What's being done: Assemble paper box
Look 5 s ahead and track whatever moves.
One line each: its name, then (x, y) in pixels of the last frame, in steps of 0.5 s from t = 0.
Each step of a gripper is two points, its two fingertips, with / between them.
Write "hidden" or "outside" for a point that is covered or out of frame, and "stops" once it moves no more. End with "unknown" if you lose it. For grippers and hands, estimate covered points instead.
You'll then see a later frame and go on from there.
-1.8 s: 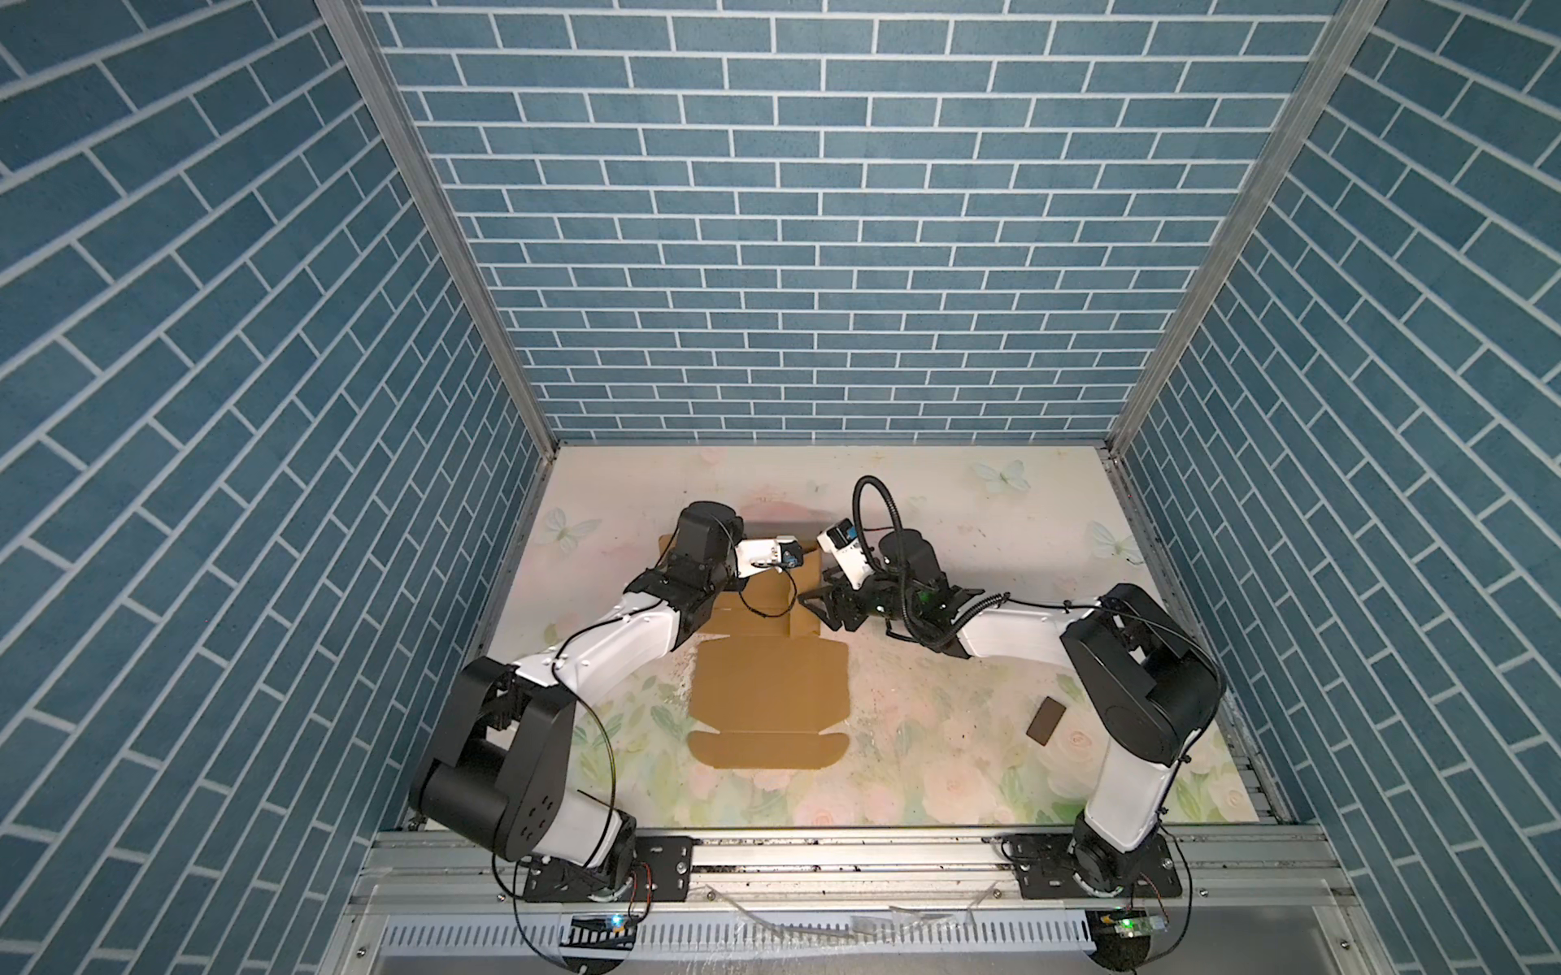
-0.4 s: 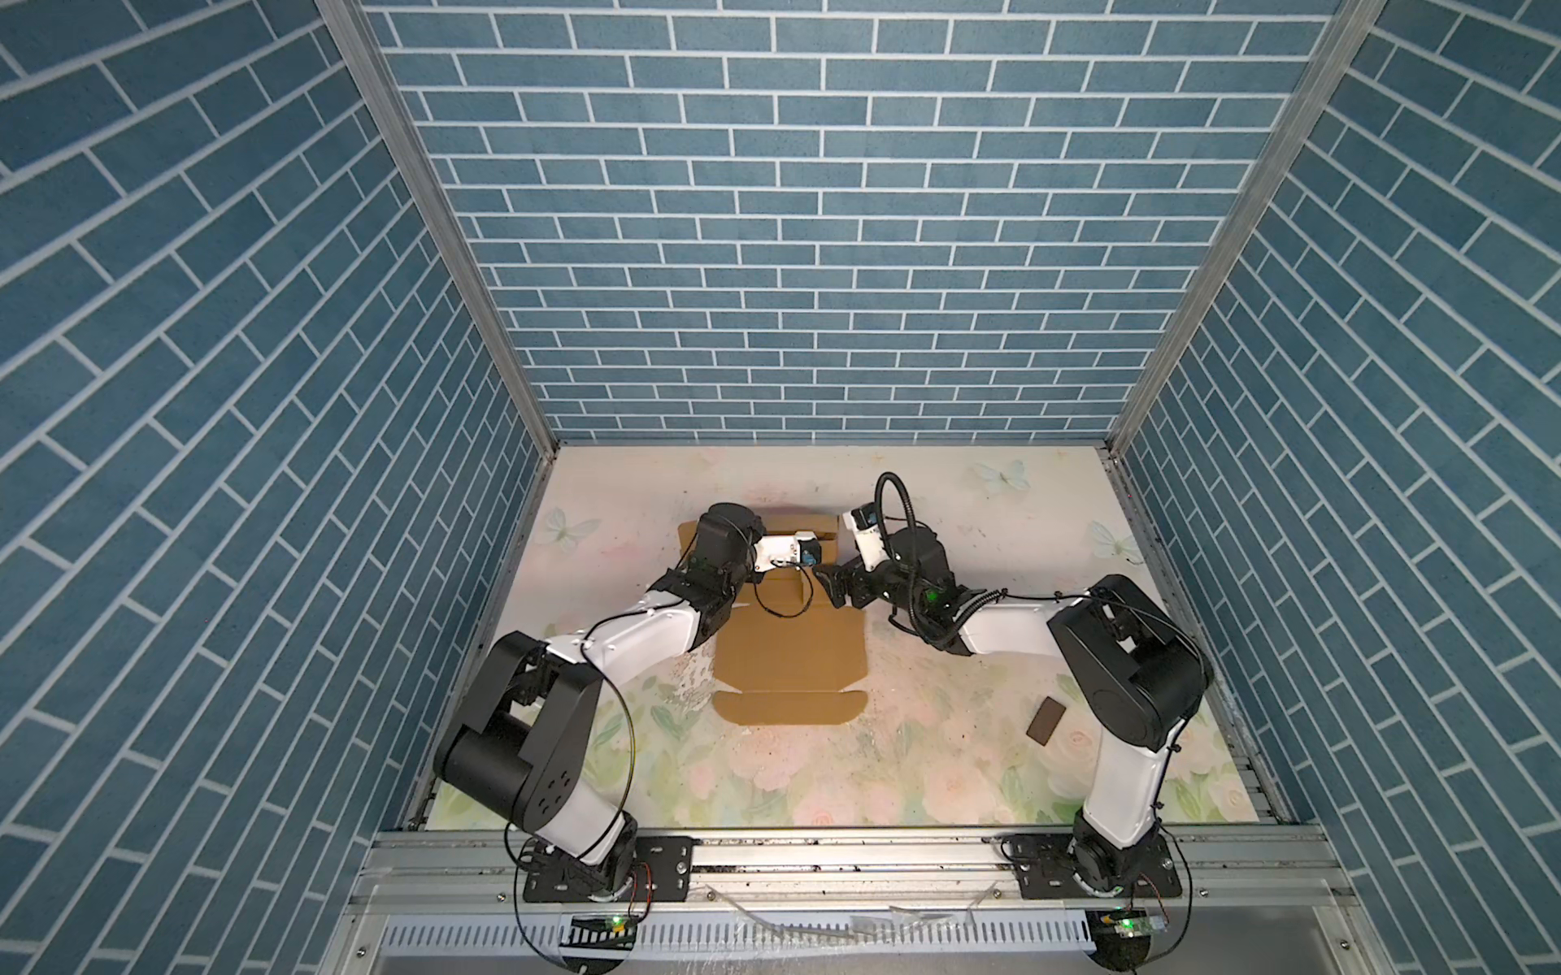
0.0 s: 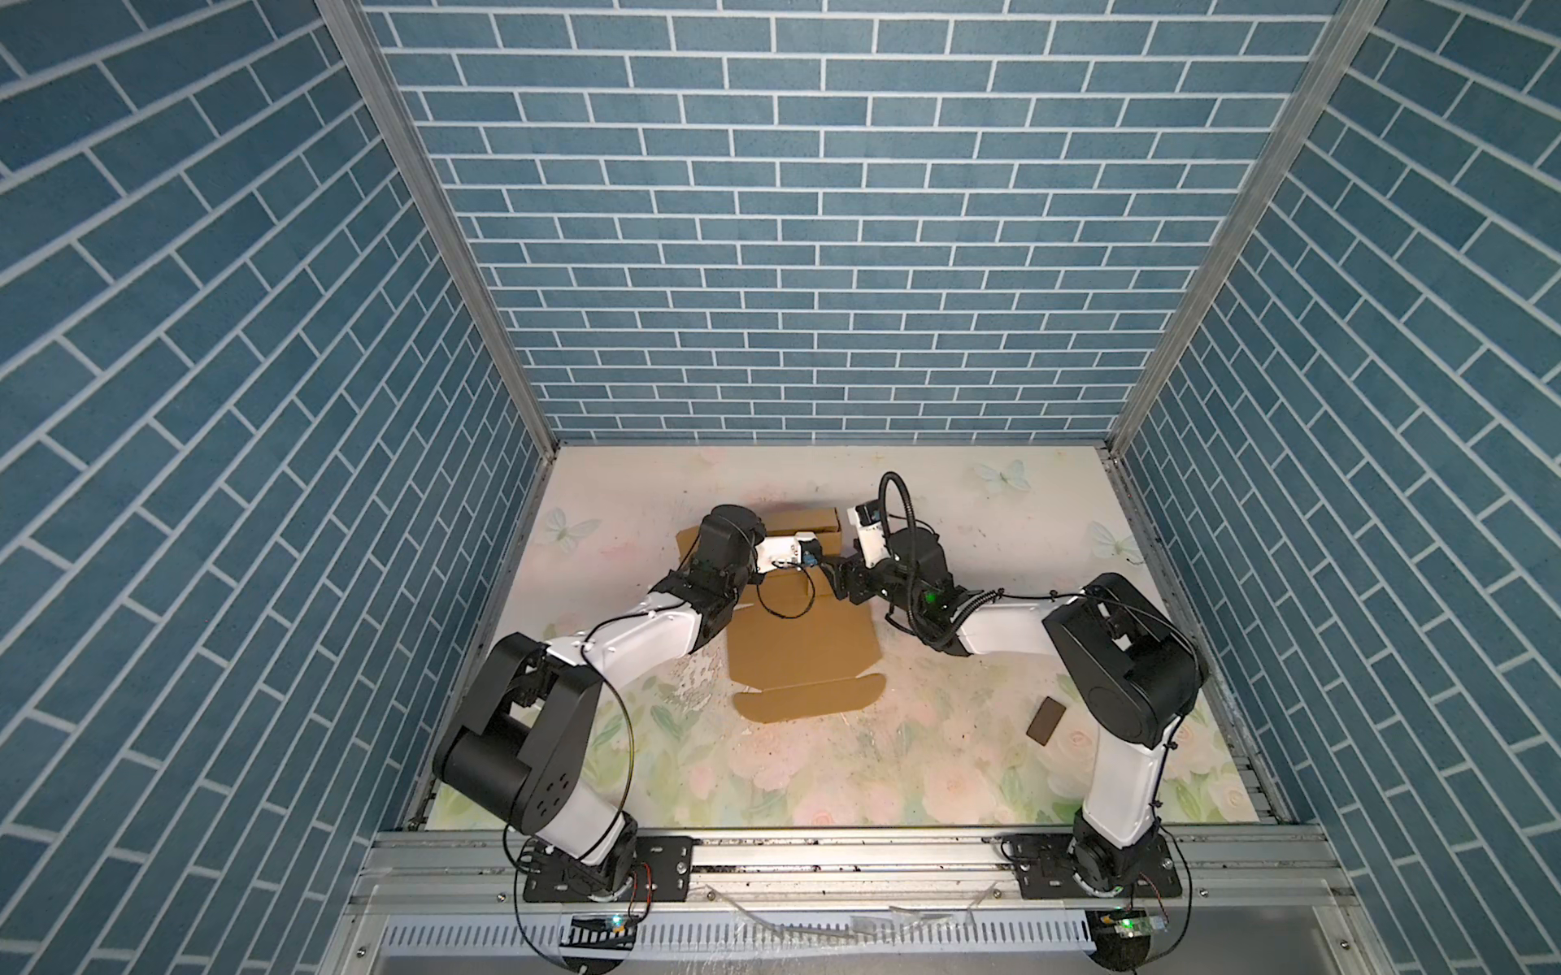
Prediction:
brown cardboard box blank: (790, 607) (795, 604) (803, 602) (805, 602) (805, 602) (807, 602) (807, 602) (810, 599) (813, 588) stops
robot's right gripper: (822, 556)/(855, 542) (816, 550)/(851, 535) (819, 549)/(851, 534) (820, 570)/(845, 557) (823, 563)/(846, 553) (832, 548)/(863, 531) (841, 552)/(870, 535) (839, 547)/(866, 532) (830, 545)/(857, 530) (845, 549)/(873, 533) (845, 532)/(873, 517)

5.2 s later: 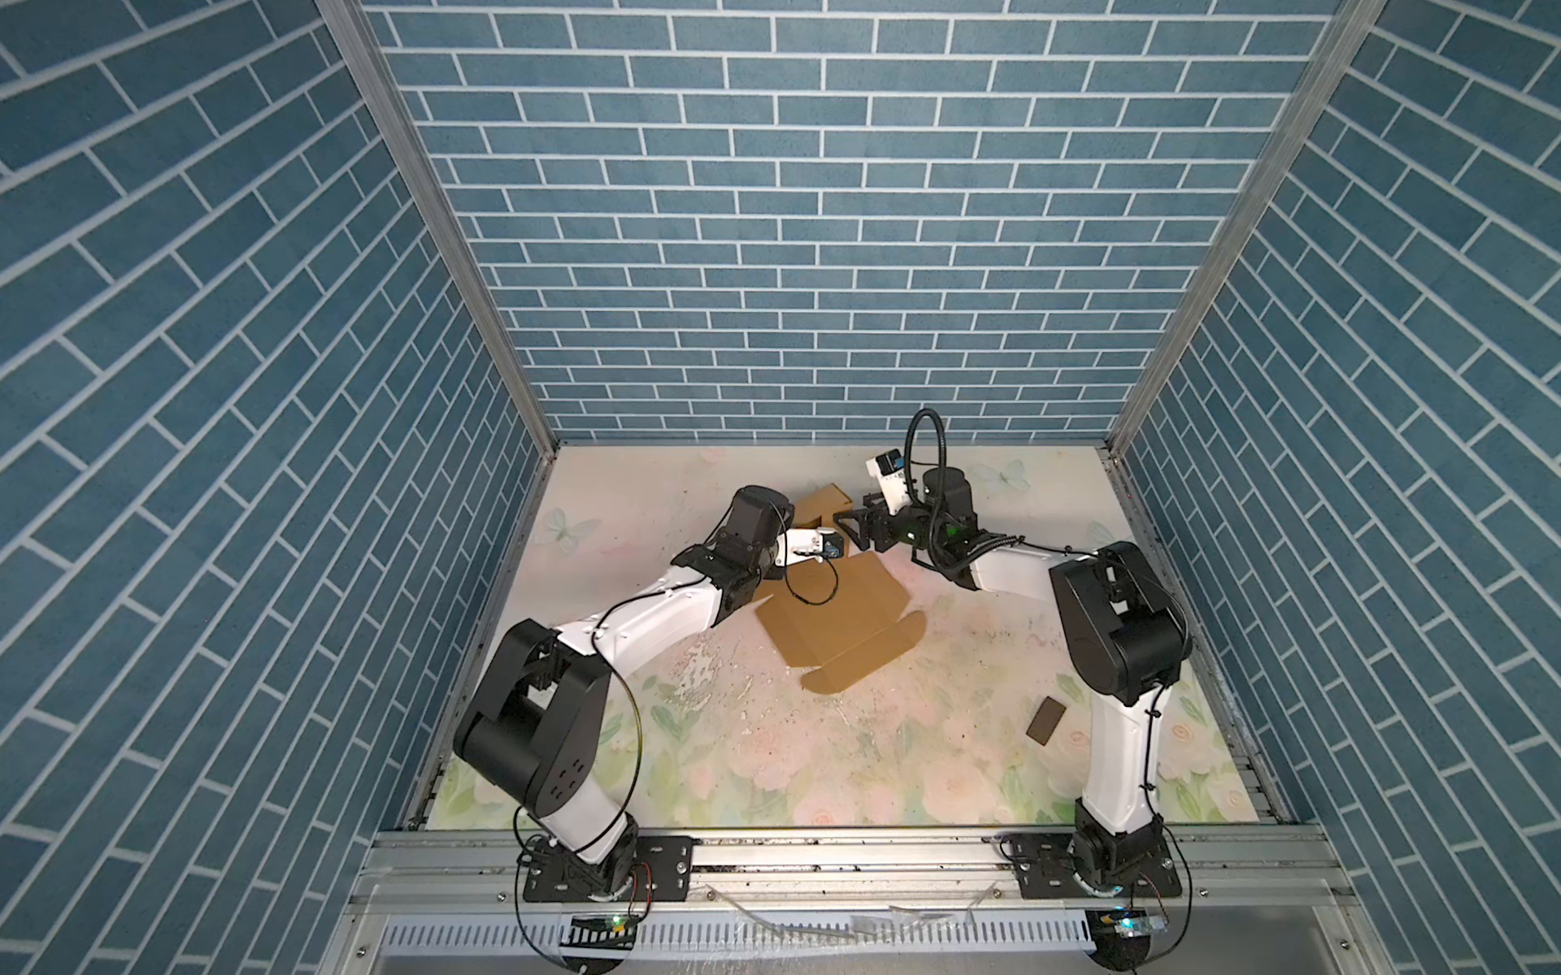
brown cardboard box blank: (820, 585) (820, 585) (825, 587) (825, 591) (828, 610) stops
robot's left gripper: (775, 528)/(775, 530) (779, 528)/(779, 529) (785, 537)/(784, 572) (768, 510)/(793, 555) (734, 531)/(770, 539) (755, 564)/(781, 564) (757, 561)/(779, 563) (757, 559)/(779, 561) (756, 560)/(778, 562) (757, 561)/(779, 562) (748, 530)/(780, 534)
robot's right gripper: (836, 516)/(864, 500) (827, 527)/(845, 514) (834, 518)/(841, 515) (837, 519)/(842, 516) (830, 537)/(834, 534) (823, 540)/(828, 536) (819, 536)/(829, 530) (816, 539)/(821, 536) (816, 551)/(833, 543) (821, 553)/(829, 550) (841, 546)/(843, 545)

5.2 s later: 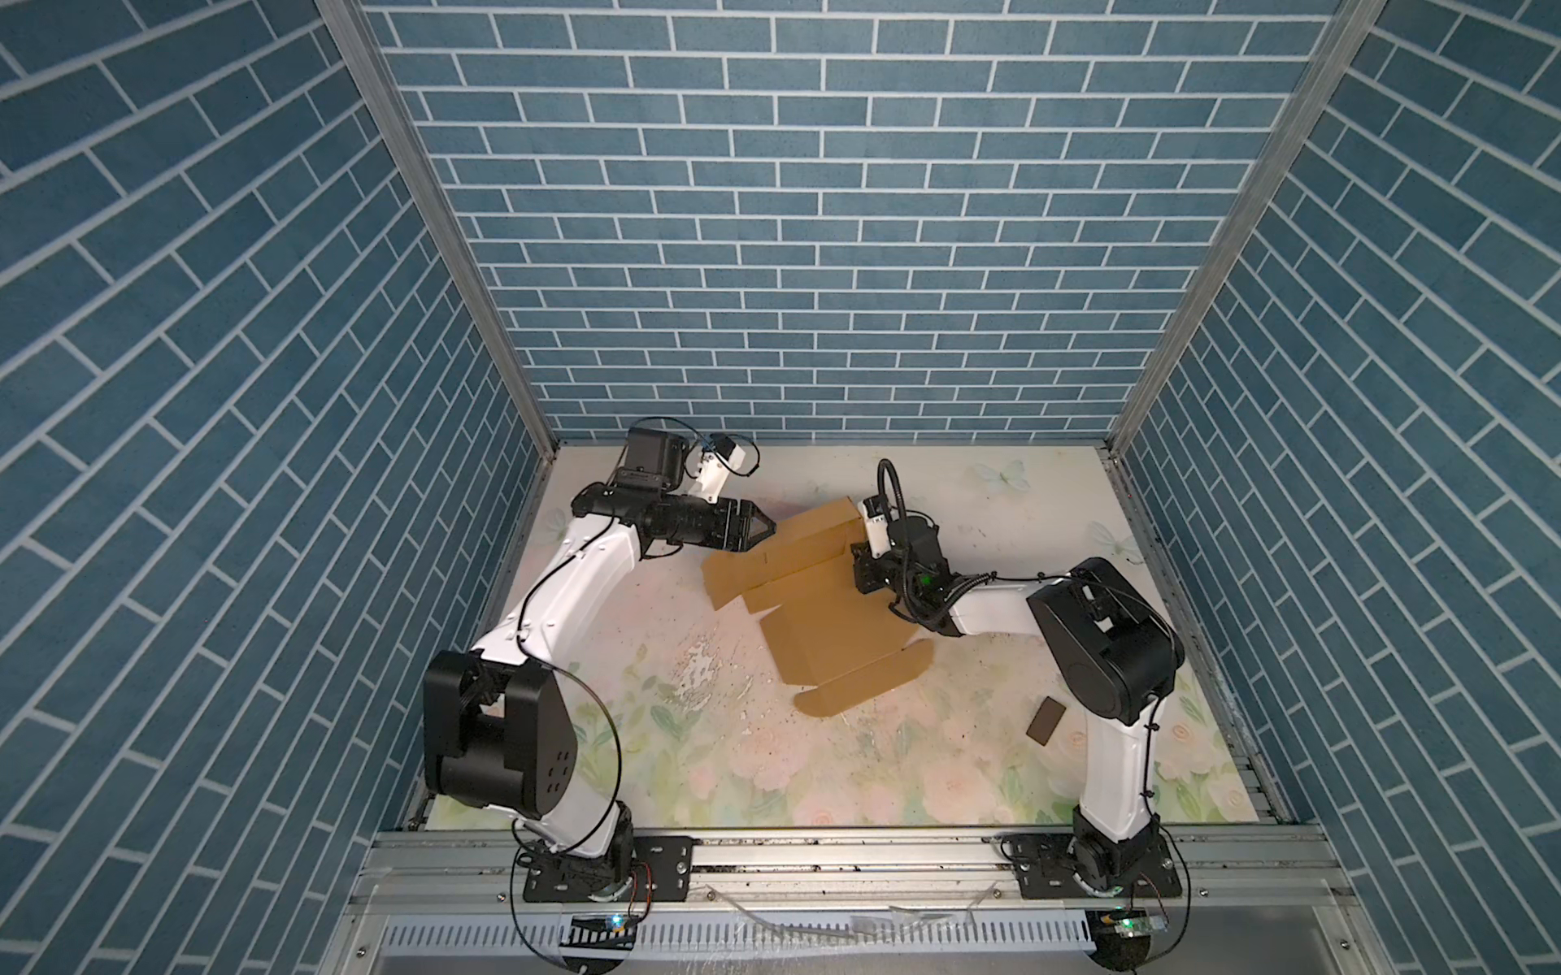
brown cardboard box blank: (820, 604) (844, 587) stops
robot's left gripper: (740, 524)/(773, 528) (693, 532)/(727, 529) (698, 580)/(726, 565) (696, 557)/(725, 544) (704, 532)/(732, 527) (719, 540)/(748, 538) stops
robot's right gripper: (853, 547)/(855, 546) (895, 544)/(898, 544) (885, 547)/(911, 546) (894, 548)/(924, 544) (891, 520)/(915, 516) (843, 498)/(873, 490) (804, 509)/(843, 490) (793, 516)/(829, 494) (797, 526)/(830, 502) stops

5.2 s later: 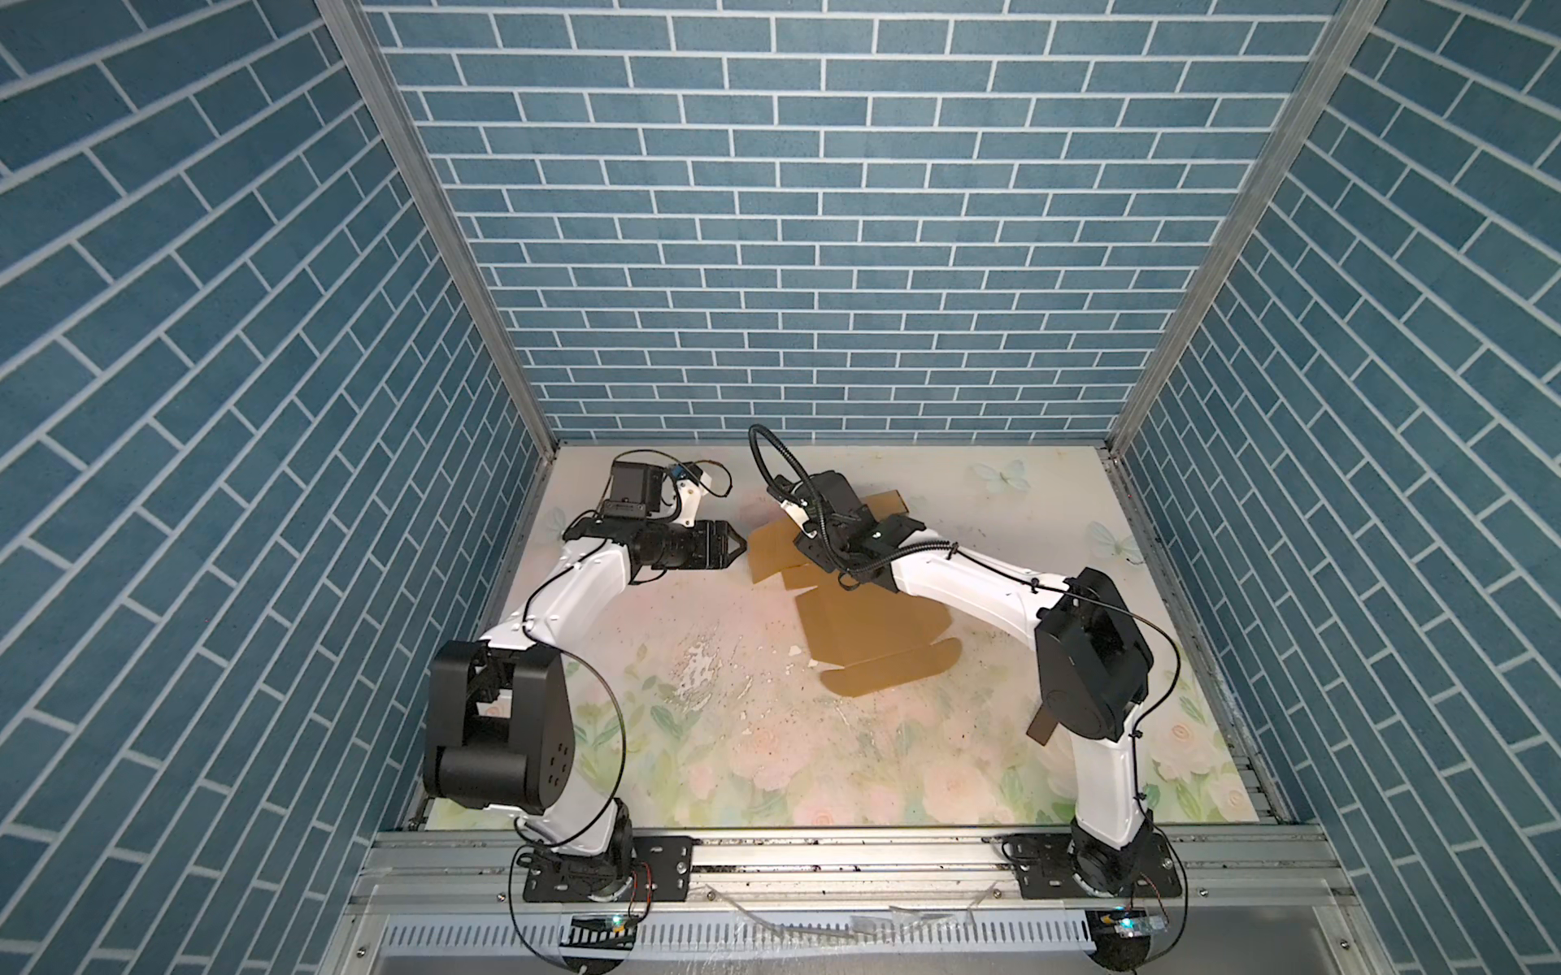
robot's left gripper: (711, 547)/(745, 546) (711, 547)/(745, 546) (714, 546)/(747, 546) (716, 537)/(749, 538) (721, 535)/(753, 536) (732, 520)/(759, 525) (823, 491)/(846, 524) (845, 500)/(868, 534) (835, 512)/(861, 537) (829, 529)/(862, 548) (798, 519)/(834, 537)
robot's right gripper: (811, 532)/(832, 505) (814, 535)/(831, 506) (811, 541)/(829, 506) (814, 553)/(839, 515) (792, 611)/(808, 578) (800, 615)/(816, 585) (859, 590)/(885, 568) (901, 584)/(931, 573) (916, 591)/(945, 589) (907, 620)/(933, 631) (932, 616)/(959, 630)

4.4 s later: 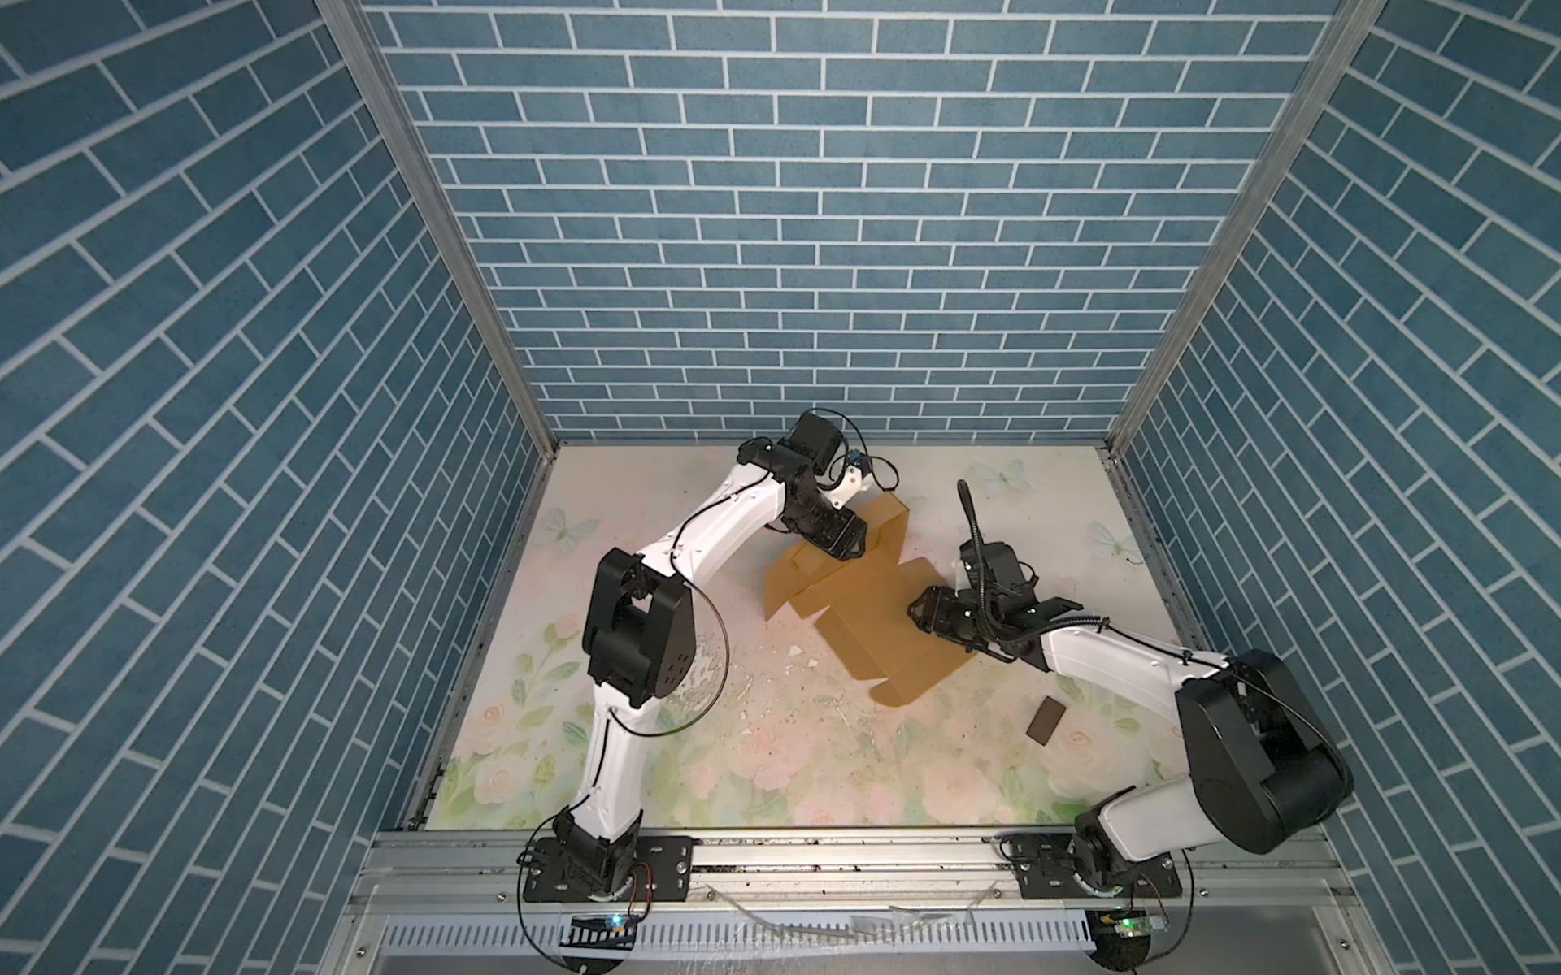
brown cardboard box blank: (868, 600) (871, 600) (871, 600) (859, 593) (845, 585) (841, 564) (852, 535) (854, 538) (856, 539) (853, 540) (843, 541)
robot's left gripper: (829, 534)/(861, 553) (812, 517)/(848, 537) (783, 526)/(816, 544) (779, 526)/(811, 543) (770, 525)/(804, 540) (752, 495)/(788, 509) (756, 466)/(786, 485) (760, 500)/(789, 512) (752, 518)/(782, 526) (753, 521)/(784, 528) (750, 528)/(786, 538)
robot's right gripper: (910, 611)/(935, 621) (919, 619)/(945, 632) (978, 623)/(1006, 644) (962, 620)/(978, 631) (957, 608)/(960, 610) (955, 570)/(955, 570) (966, 495)/(966, 495) (957, 466)/(986, 471) (977, 480)/(1019, 497) (907, 454)/(953, 472) (895, 469)/(923, 479)

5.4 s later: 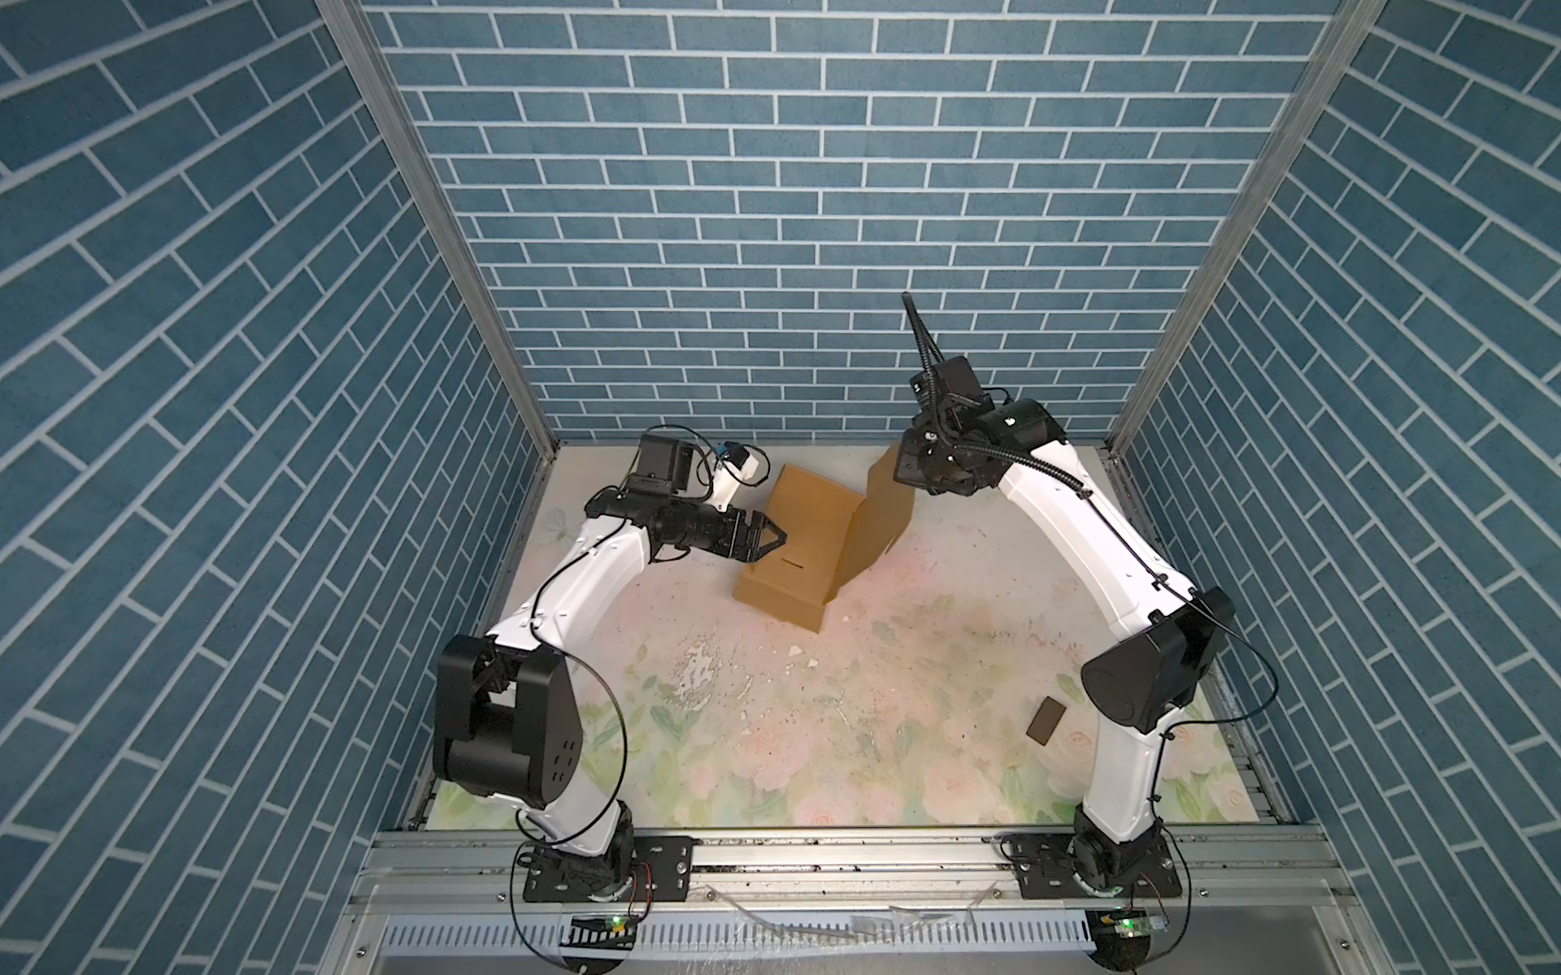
brown cardboard box blank: (824, 541) (862, 544) (863, 556) (866, 555) (880, 533) (878, 531) (878, 531) (879, 534) (884, 544) stops
robot's left gripper: (747, 528)/(783, 538) (737, 501)/(769, 520) (727, 474)/(755, 499) (734, 478)/(760, 501) (745, 487)/(769, 510) (803, 446)/(822, 475) (831, 434)/(848, 458) (843, 446)/(850, 460) (826, 465)/(831, 473) (816, 501)/(820, 507) (816, 510)/(816, 510)
robot's right gripper: (917, 471)/(917, 471) (898, 461)/(899, 460) (873, 478)/(873, 478) (863, 491)/(868, 464) (875, 473)/(889, 443) (958, 503)/(983, 490) (974, 574)/(999, 571) (965, 570)/(980, 574) (973, 560)/(985, 567) (958, 536)/(961, 538) (945, 536)/(945, 537)

